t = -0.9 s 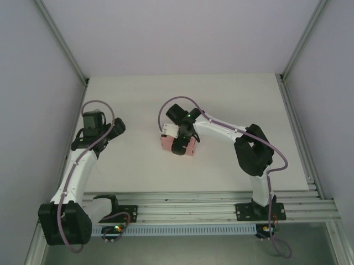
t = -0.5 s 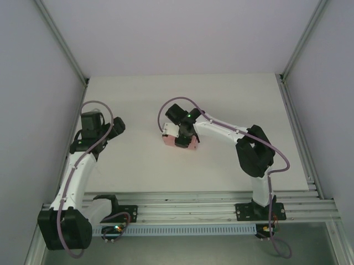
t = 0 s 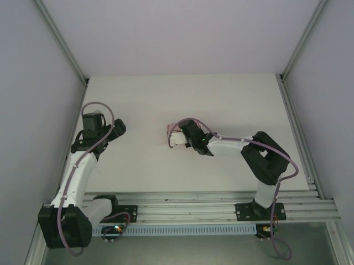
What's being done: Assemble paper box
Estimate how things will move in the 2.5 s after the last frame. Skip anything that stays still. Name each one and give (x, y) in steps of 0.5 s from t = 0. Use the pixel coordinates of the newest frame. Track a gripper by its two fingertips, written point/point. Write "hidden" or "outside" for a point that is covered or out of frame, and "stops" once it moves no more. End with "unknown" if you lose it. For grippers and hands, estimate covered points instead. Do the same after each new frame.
robot's left gripper: (102, 133)/(120, 123) (101, 133)/(119, 124) (100, 130)/(119, 121) (100, 128)/(120, 125) (98, 131)/(117, 128) (99, 126)/(118, 123)
robot's right gripper: (185, 132)/(183, 125) (186, 142)/(184, 127) (184, 146)/(190, 123) (231, 126)/(252, 121) (232, 126)/(251, 125) (234, 121)/(253, 119)

